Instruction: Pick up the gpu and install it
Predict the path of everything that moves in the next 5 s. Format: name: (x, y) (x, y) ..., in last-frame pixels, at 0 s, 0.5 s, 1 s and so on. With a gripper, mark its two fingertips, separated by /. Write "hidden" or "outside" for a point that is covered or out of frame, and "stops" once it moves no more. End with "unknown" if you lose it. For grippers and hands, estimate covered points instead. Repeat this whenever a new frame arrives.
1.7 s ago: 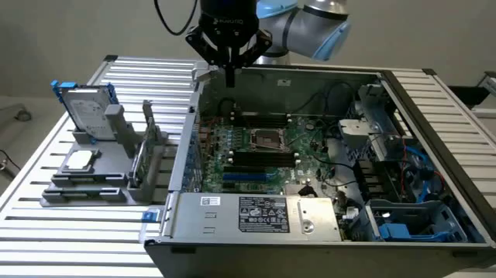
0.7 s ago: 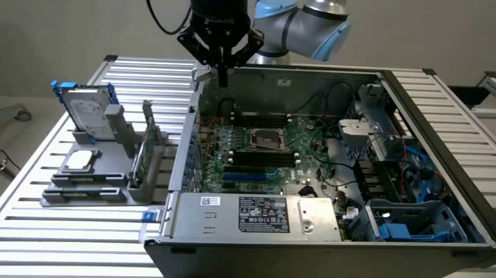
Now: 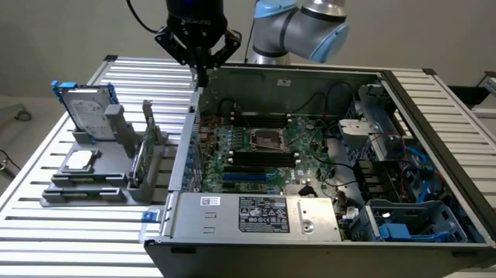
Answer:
gripper: (205, 84)/(205, 84) (191, 85)/(190, 85) (177, 86)/(177, 86) (164, 88)/(164, 88) (151, 90)/(151, 90) (143, 92)/(143, 92) (143, 94)/(143, 94) (140, 97)/(140, 97) (137, 98)/(137, 98) (134, 102)/(134, 102) (130, 103)/(130, 103)

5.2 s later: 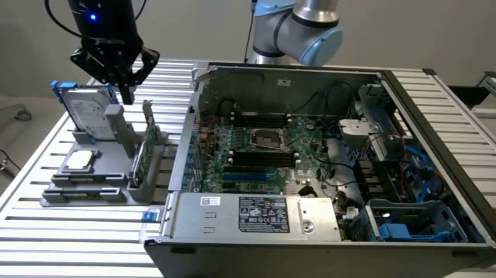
gripper: (130, 103)/(130, 103) (130, 103)/(130, 103) (131, 103)/(129, 103) (136, 103)/(124, 103) (141, 106)/(119, 106) (141, 110)/(119, 110) (141, 114)/(120, 114) (142, 118)/(121, 118) (143, 121)/(122, 121) (144, 125)/(123, 125) (145, 129)/(124, 129)

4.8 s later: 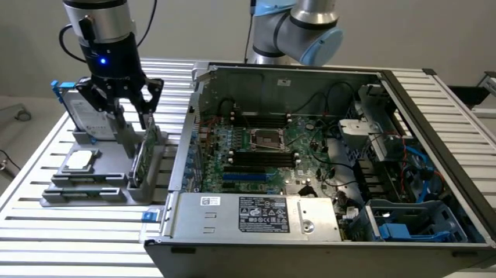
gripper: (144, 127)/(124, 128) (145, 131)/(125, 132) (146, 136)/(126, 136) (146, 142)/(126, 142) (148, 146)/(128, 146) (151, 149)/(131, 149) stops

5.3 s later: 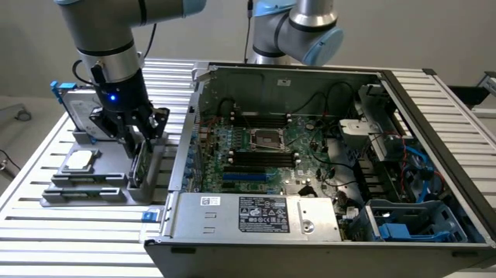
green graphics card: (143, 151) (143, 151) (143, 151) (143, 152) (143, 152) (142, 151) (141, 149) (140, 147) (137, 141) (134, 133) (131, 126)
gripper: (153, 150)/(134, 150) (151, 150)/(136, 150) (149, 150)/(137, 150) (148, 150)/(139, 150) (147, 150)/(139, 150) (147, 150)/(139, 150) (147, 149)/(139, 149) (144, 142)/(136, 142) (141, 133)/(133, 134) (138, 125)/(129, 125) (135, 116)/(126, 116)

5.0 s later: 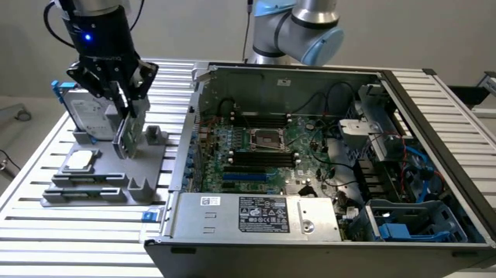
green graphics card: (131, 126) (130, 118) (132, 109) (138, 99) (149, 99) (161, 101) (174, 103) (187, 106) (202, 108) (218, 111) (233, 115)
gripper: (135, 116)/(126, 116) (134, 106)/(124, 106) (136, 96)/(126, 96) (141, 87)/(131, 87) (150, 83)/(139, 83) (164, 85)/(153, 85) (178, 87)/(168, 87) (193, 89)/(182, 88) (208, 90)/(197, 90) (223, 94)/(213, 94) (238, 99)/(228, 99)

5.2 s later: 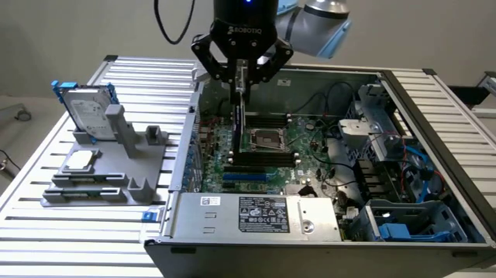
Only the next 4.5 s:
green graphics card: (239, 117) (252, 120) (262, 123) (262, 123) (262, 123) (262, 123) (262, 123) (263, 124) stops
gripper: (244, 101)/(234, 101) (258, 105)/(248, 105) (266, 106)/(256, 106) (266, 106)/(256, 106) (266, 106)/(256, 106) (266, 106)/(256, 105) (266, 106)/(257, 105) (267, 107)/(257, 107) (267, 108)/(257, 109) (266, 110)/(258, 112)

